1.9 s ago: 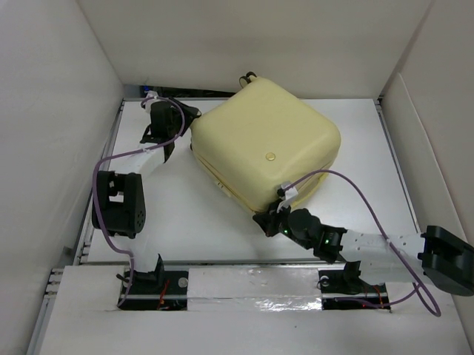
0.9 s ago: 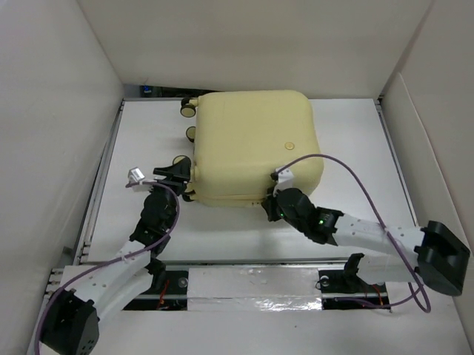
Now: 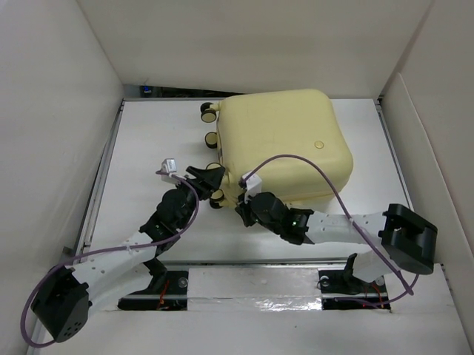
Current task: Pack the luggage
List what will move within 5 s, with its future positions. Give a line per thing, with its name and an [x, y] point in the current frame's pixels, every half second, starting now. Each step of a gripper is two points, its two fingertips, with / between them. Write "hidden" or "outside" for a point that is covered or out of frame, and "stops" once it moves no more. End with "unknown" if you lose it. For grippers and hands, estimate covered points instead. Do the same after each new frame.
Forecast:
pale yellow wheeled suitcase: [281, 148] [293, 154] [294, 154] [295, 155] [300, 152] [292, 150] [280, 141] [274, 136] [275, 136] [277, 136] [279, 135]
robot's left gripper: [215, 176]/[225, 170] [224, 170]/[246, 167] [193, 156]/[216, 152] [202, 138]/[224, 140] [213, 130]/[230, 135] [197, 147]/[215, 145] [210, 190]/[212, 190] [236, 185]/[253, 195] [267, 183]/[282, 194] [277, 185]/[288, 191] [288, 186]/[299, 190]
robot's right gripper: [233, 208]/[233, 208] [274, 223]/[274, 223] [284, 225]/[284, 225] [284, 226]/[284, 226] [285, 223]/[285, 223] [285, 220]/[285, 220] [286, 195]/[286, 195] [287, 198]/[287, 198] stops

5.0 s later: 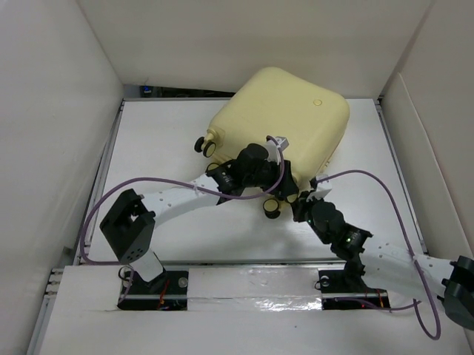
pale yellow wheeled suitcase: [279, 135] [278, 129] [278, 137] [278, 141] [278, 142] [278, 143] [274, 138] [267, 135] stops
robot's left gripper: [288, 186]/[299, 190] [282, 179]/[292, 181] [277, 174]/[297, 177] [186, 145]/[212, 139] [189, 148]/[214, 152] [196, 146]/[213, 150] [201, 166]/[218, 168] [262, 209]/[264, 210] [262, 191]/[277, 199] [267, 189]/[279, 195] [272, 188]/[283, 193]
robot's right gripper: [287, 199]/[287, 199] [274, 190]/[274, 190] [278, 194]/[278, 194] [282, 204]/[282, 204] [278, 206]/[278, 206] [274, 206]/[274, 206] [287, 196]/[287, 196] [277, 198]/[277, 198] [271, 201]/[279, 199] [270, 198]/[276, 198] [274, 196]/[274, 196]

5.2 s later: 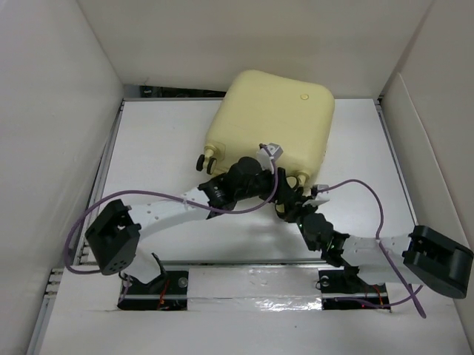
pale yellow wheeled suitcase: [269, 134] [275, 133] [275, 136] [275, 136] [277, 134] [285, 129] [290, 135] [290, 138] [288, 138] [287, 143] [288, 146]
robot's left gripper: [284, 188]/[294, 192] [302, 179]/[321, 186] [227, 138]/[248, 140] [196, 165]/[222, 166] [214, 166]/[227, 168] [249, 171]/[263, 171] [256, 170]/[269, 168] [251, 184]/[264, 184] [247, 173]/[260, 173] [232, 177]/[242, 176] [227, 180]/[238, 179]
robot's right gripper: [281, 198]/[281, 198] [284, 187]/[284, 187] [281, 194]/[281, 194] [281, 196]/[281, 196] [281, 194]/[281, 194] [293, 182]/[293, 182] [298, 183]/[298, 183] [296, 196]/[296, 196] [294, 194]/[294, 194] [299, 198]/[299, 198] [299, 201]/[299, 201]

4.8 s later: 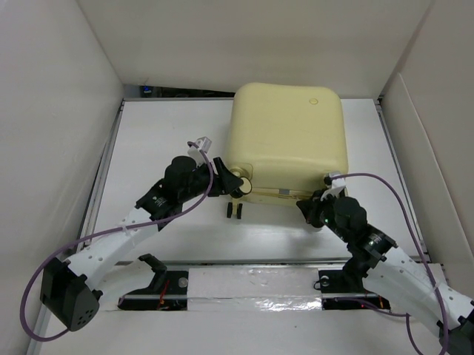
pale yellow wheeled suitcase: [287, 144] [290, 149] [287, 145] [287, 141] [287, 137] [285, 138] [282, 140] [279, 145] [276, 141] [284, 141] [286, 140]
robot's left gripper: [230, 180]/[241, 179] [212, 166]/[215, 166] [217, 170]/[242, 173] [235, 182]/[256, 188] [227, 174]/[253, 176] [232, 174]/[251, 175] [224, 176]/[236, 175] [225, 180]/[236, 177] [215, 174]/[226, 171] [197, 169]/[198, 168] [234, 185]/[257, 192]
robot's right gripper: [299, 201]/[299, 201] [304, 203]/[304, 203] [296, 200]/[296, 200] [292, 197]/[292, 197] [290, 192]/[290, 192] [291, 193]/[291, 193] [293, 193]/[293, 193] [296, 198]/[296, 198] [291, 192]/[291, 192] [332, 185]/[332, 185] [324, 186]/[324, 186]

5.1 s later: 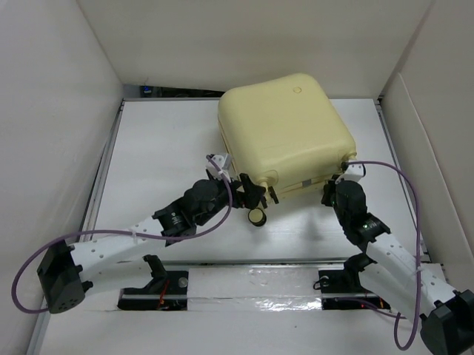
pale yellow wheeled suitcase: [285, 140] [283, 138] [283, 137] [282, 136] [284, 139] [289, 138] [291, 134] [289, 137] [289, 138] [289, 136] [291, 132]
robot's left gripper: [240, 182]/[265, 189] [254, 191]/[276, 197] [257, 188]/[276, 193] [249, 183]/[267, 187] [247, 184]/[269, 188] [255, 197]/[258, 198] [284, 188]/[286, 189] [302, 174]/[304, 175] [256, 185]/[268, 189] [271, 201]/[280, 205] [273, 194]/[279, 196]
robot's right gripper: [323, 186]/[323, 186] [319, 186]/[319, 186] [279, 195]/[279, 195] [253, 198]/[253, 198] [266, 199]/[266, 199] [281, 194]/[281, 194] [285, 192]/[285, 192] [274, 201]/[274, 201] [280, 197]/[280, 197] [275, 198]/[275, 198] [267, 190]/[267, 190]

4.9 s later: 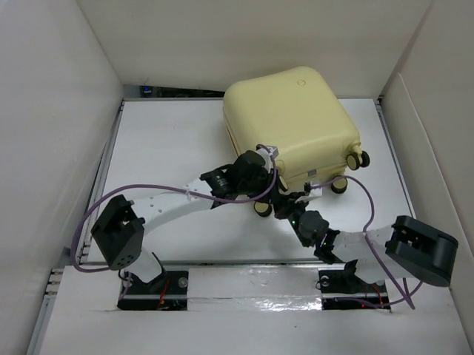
pale yellow wheeled suitcase: [290, 132] [293, 129] [293, 129] [293, 129] [293, 129] [293, 129] [294, 129] [298, 129] [300, 127] stops
robot's left gripper: [274, 196]/[281, 198] [266, 193]/[279, 197] [254, 186]/[260, 187] [252, 184]/[257, 185] [247, 183]/[252, 184] [247, 183]/[252, 184] [256, 179]/[261, 180] [283, 182]/[288, 184] [287, 184]/[297, 187] [260, 168]/[275, 173] [252, 182]/[259, 184]
robot's right gripper: [269, 194]/[269, 194] [265, 188]/[265, 188] [260, 213]/[268, 212] [272, 202]/[278, 201] [263, 188]/[272, 186] [261, 187]/[266, 185] [264, 188]/[264, 188] [275, 195]/[275, 195] [269, 187]/[269, 187] [247, 209]/[263, 205] [257, 198]/[264, 195]

